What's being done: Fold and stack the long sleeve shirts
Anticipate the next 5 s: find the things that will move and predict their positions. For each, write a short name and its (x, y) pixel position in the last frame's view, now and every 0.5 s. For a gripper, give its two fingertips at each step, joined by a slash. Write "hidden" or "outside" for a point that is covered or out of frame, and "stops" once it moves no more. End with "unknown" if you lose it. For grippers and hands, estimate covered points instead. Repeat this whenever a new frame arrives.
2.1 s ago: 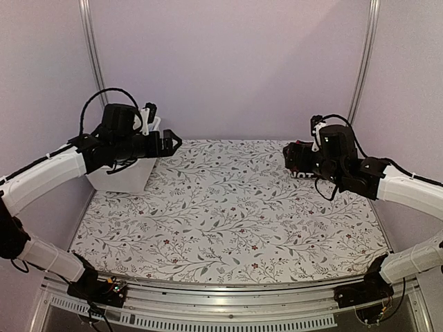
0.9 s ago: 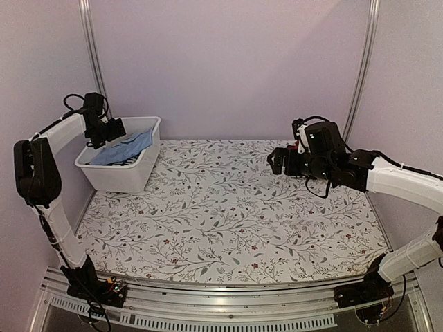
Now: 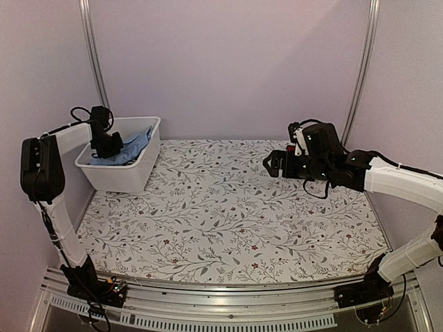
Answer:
light blue long sleeve shirt: (125, 149) (123, 134) (161, 123) (265, 153) (256, 219) (256, 219) (257, 218) (266, 213) (278, 207) (274, 209) (273, 207)
robot's left gripper: (117, 153)/(119, 152) (118, 119)/(118, 119) (161, 76)/(161, 76) (231, 74)/(231, 74) (203, 177)/(214, 174) (204, 172)/(218, 170) (208, 207)/(222, 206) (224, 203)/(232, 202) (244, 190)/(254, 189) (222, 161)/(234, 160) (232, 164)/(242, 165)
robot's right gripper: (264, 163)/(289, 165) (263, 163)/(289, 165) (265, 154)/(292, 155) (290, 135)/(318, 139) (283, 172)/(310, 172) (299, 202)/(325, 203) (305, 209)/(325, 213) (315, 197)/(315, 197) (301, 156)/(301, 156) (259, 153)/(259, 153) (236, 149)/(236, 149)

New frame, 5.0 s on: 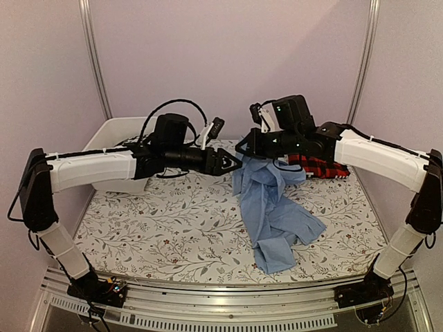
light blue long sleeve shirt: (273, 207) (270, 205) (260, 201) (235, 196) (227, 194) (226, 193) (225, 192) (224, 190) (226, 184) (233, 173) (224, 186)
robot's left gripper: (232, 164)/(242, 165) (230, 164)/(230, 164) (186, 151)/(186, 151) (147, 134)/(147, 134) (141, 130)/(141, 130) (142, 129)/(142, 129) (143, 127)/(143, 127) (142, 125)/(142, 125) (129, 121)/(129, 121) (111, 105)/(111, 105) (91, 108)/(91, 108)
robot's right gripper: (236, 149)/(236, 149) (230, 149)/(236, 151) (262, 146)/(280, 149) (287, 176)/(307, 181) (280, 212)/(300, 213) (277, 220)/(301, 220) (285, 237)/(304, 236) (292, 219)/(292, 219) (309, 152)/(309, 152) (347, 103)/(347, 103) (352, 112)/(352, 112)

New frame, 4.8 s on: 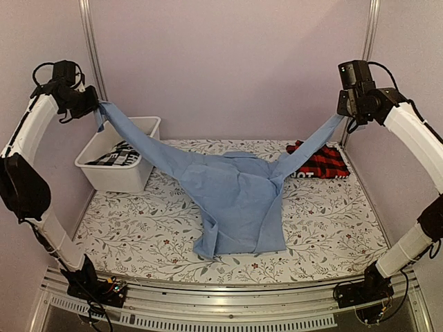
light blue long sleeve shirt: (230, 186) (213, 185) (236, 195) (237, 196) (238, 194) (242, 188) (246, 186) stops
robot's left gripper: (97, 106)/(97, 106) (109, 112)/(109, 112) (163, 165)/(163, 165) (173, 181)/(173, 181) (168, 188)/(168, 188) (173, 173)/(173, 173) (166, 160)/(179, 158) (179, 179)/(200, 180) (196, 222)/(220, 225) (200, 224)/(205, 225) (199, 213)/(199, 213)
robot's right gripper: (355, 106)/(355, 106) (347, 134)/(348, 135) (309, 158)/(325, 159) (238, 195)/(262, 191) (251, 208)/(258, 207) (289, 197)/(289, 197) (276, 189)/(293, 189) (260, 206)/(283, 204) (259, 225)/(283, 224) (250, 225)/(274, 227) (252, 224)/(267, 227)

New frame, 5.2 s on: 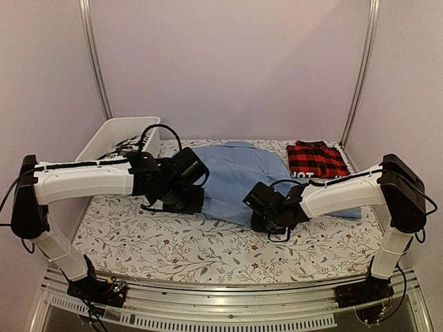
light blue long sleeve shirt: (246, 185) (245, 185) (246, 185) (246, 185) (242, 189) (236, 196) (235, 208) (235, 208) (235, 209) (236, 212) (237, 216)
robot's left gripper: (195, 207)/(195, 207) (185, 199)/(185, 199) (192, 187)/(192, 187) (186, 182)/(186, 182) (178, 183)/(178, 183) (157, 221)/(157, 221) (159, 248)/(159, 248) (157, 245)/(158, 245) (157, 246)/(157, 246) (159, 255)/(159, 255) (152, 259)/(162, 259)
robot's right gripper: (257, 224)/(264, 225) (255, 211)/(265, 212) (234, 219)/(257, 220) (250, 224)/(265, 225) (267, 214)/(267, 214) (284, 218)/(286, 218) (272, 224)/(294, 223) (254, 234)/(276, 232) (267, 264)/(291, 259) (296, 266)/(300, 266) (304, 261)/(304, 261)

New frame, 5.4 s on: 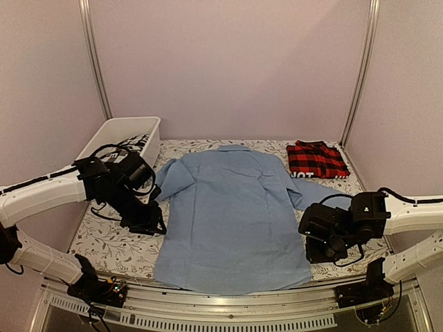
robot's left gripper: (155, 233)/(166, 232) (150, 194)/(163, 192) (158, 195)/(171, 193) (161, 187)/(171, 186) (158, 192)/(170, 190) (167, 191)/(169, 191) (162, 176)/(175, 174) (172, 176)/(172, 176) (201, 184)/(203, 184) (189, 186)/(201, 186) (187, 188)/(198, 187)
robot's right gripper: (307, 256)/(316, 256) (273, 217)/(294, 218) (260, 201)/(280, 201) (253, 202)/(272, 202) (247, 194)/(267, 195) (245, 189)/(264, 190) (246, 187)/(266, 188) (246, 186)/(266, 187) (247, 185)/(267, 186) (247, 188)/(268, 189) (248, 189)/(270, 189)

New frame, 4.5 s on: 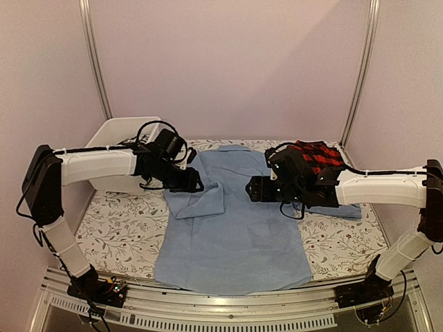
robot's left gripper: (190, 189)/(202, 189) (187, 187)/(198, 186) (194, 187)/(203, 186) (202, 178)/(202, 178) (213, 162)/(213, 162) (221, 172)/(221, 172) (220, 174)/(220, 174) (217, 176)/(217, 176) (217, 171)/(217, 171) (210, 162)/(212, 162) (181, 170)/(190, 169)
robot's right gripper: (247, 188)/(268, 189) (248, 189)/(270, 189) (248, 189)/(270, 189) (248, 188)/(270, 188) (240, 176)/(262, 172) (227, 173)/(243, 164) (220, 182)/(233, 169) (211, 180)/(220, 170) (212, 180)/(218, 174) (220, 163)/(220, 163) (233, 132)/(233, 132)

